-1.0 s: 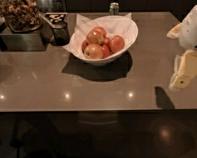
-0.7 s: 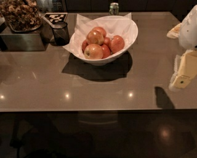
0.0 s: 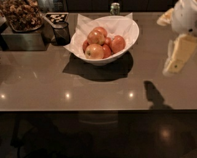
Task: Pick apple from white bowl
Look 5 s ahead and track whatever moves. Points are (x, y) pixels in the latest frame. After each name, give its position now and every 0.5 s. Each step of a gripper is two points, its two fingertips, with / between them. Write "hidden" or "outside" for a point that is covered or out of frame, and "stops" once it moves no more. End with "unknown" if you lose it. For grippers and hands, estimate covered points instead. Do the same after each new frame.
robot gripper: (166, 74)/(158, 23) (159, 62)/(153, 14) (153, 51)/(147, 6) (144, 42)/(140, 0) (133, 36)/(130, 0) (128, 30)/(127, 4) (123, 31)/(122, 6) (118, 37)/(114, 8) (117, 41)/(112, 13) (116, 45)/(111, 19) (114, 50)/(109, 26)

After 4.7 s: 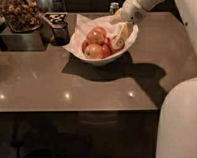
red apple: (117, 44) (117, 44) (117, 44) (117, 44) (117, 44) (117, 44) (117, 44) (117, 44) (117, 43) (116, 39) (112, 30)
robot gripper: (115, 47)/(110, 22) (113, 51)/(108, 27) (112, 52)/(106, 29) (114, 51)/(108, 28) (116, 52)/(111, 29) (117, 52)/(113, 32) (115, 51)/(113, 35) (115, 50)/(113, 35) (114, 48)/(113, 35) (114, 44)/(112, 30) (111, 34)/(108, 21)

